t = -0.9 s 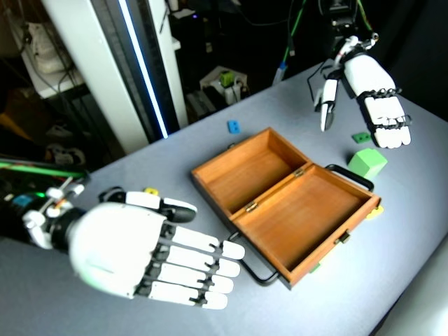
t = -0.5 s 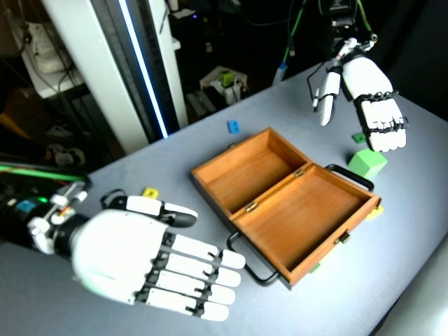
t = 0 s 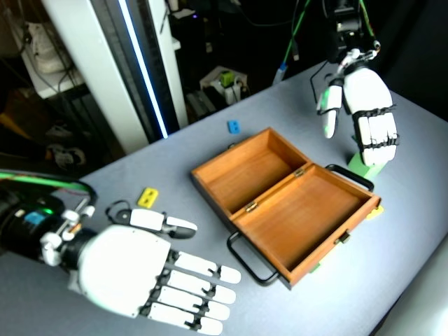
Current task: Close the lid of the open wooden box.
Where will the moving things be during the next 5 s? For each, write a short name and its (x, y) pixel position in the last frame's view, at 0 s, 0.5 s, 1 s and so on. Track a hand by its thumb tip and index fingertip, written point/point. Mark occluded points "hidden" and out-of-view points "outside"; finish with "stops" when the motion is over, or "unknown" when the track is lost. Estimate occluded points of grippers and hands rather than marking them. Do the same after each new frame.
wooden box with hinged lid: (283, 204) (283, 204) (283, 204) (283, 204) (283, 201) (282, 197) (277, 186) (272, 172) (266, 158) (262, 153) (256, 150)
left robot hand: (196, 230)/(240, 276) (192, 239)/(233, 284) (197, 240)/(239, 280) (203, 241)/(244, 276) (210, 235)/(250, 273) (217, 230)/(255, 270) (217, 210)/(259, 247) (216, 186)/(262, 218) (214, 163)/(265, 189) (210, 164)/(256, 191) (202, 160)/(254, 189)
right robot hand: (328, 137)/(368, 165) (323, 141)/(366, 169) (317, 147)/(359, 175) (311, 153)/(352, 181) (311, 153)/(353, 178) (311, 152)/(353, 176) (308, 141)/(354, 166) (303, 128)/(354, 154) (298, 114)/(354, 142) (297, 107)/(349, 142) (294, 101)/(336, 145)

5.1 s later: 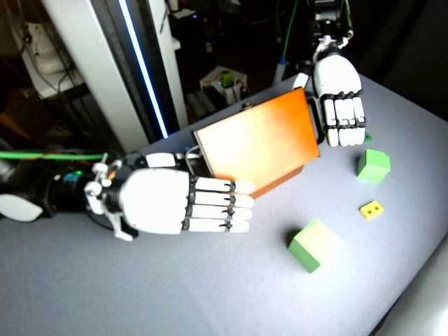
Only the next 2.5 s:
wooden box with hinged lid: (255, 149) (253, 150) (251, 154) (251, 154) (250, 158) (250, 160)
left robot hand: (201, 158)/(254, 188) (196, 155)/(247, 180) (193, 160)/(240, 179) (191, 160)/(239, 180) (175, 166)/(230, 187) (174, 168)/(231, 190)
right robot hand: (293, 100)/(333, 146) (292, 102)/(333, 147) (286, 108)/(328, 149) (285, 107)/(328, 148) (281, 113)/(328, 142) (289, 110)/(344, 128)

